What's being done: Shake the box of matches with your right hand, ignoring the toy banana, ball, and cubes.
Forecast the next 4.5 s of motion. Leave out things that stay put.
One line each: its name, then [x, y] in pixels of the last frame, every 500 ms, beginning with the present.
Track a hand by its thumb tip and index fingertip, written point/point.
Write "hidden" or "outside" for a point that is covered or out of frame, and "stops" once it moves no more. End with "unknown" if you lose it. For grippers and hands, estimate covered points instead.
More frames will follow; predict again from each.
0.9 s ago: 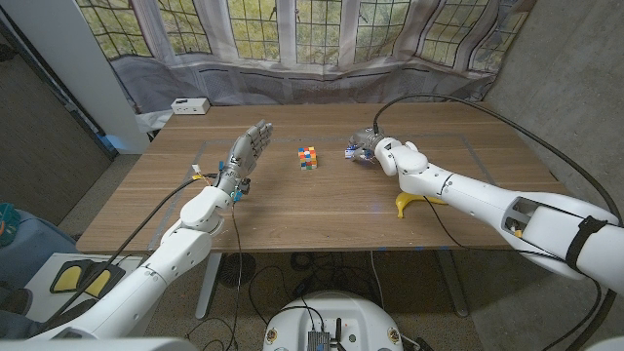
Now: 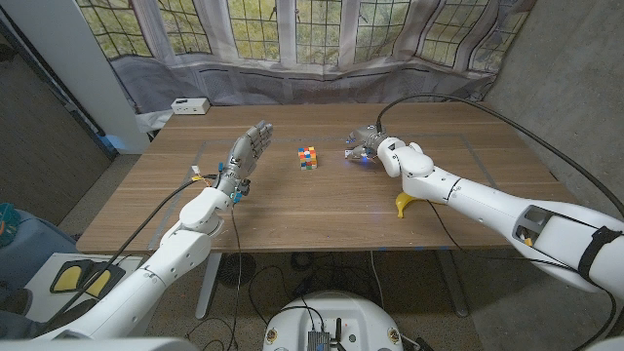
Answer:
right robot hand: [347, 156]/[347, 142] [346, 148]/[347, 132] [345, 141]/[346, 122] [344, 131]/[349, 111] [355, 120]/[361, 104] [370, 110]/[377, 99] [386, 106]/[391, 98] [396, 121]/[400, 104] [399, 128]/[403, 113] [399, 132]/[405, 115]

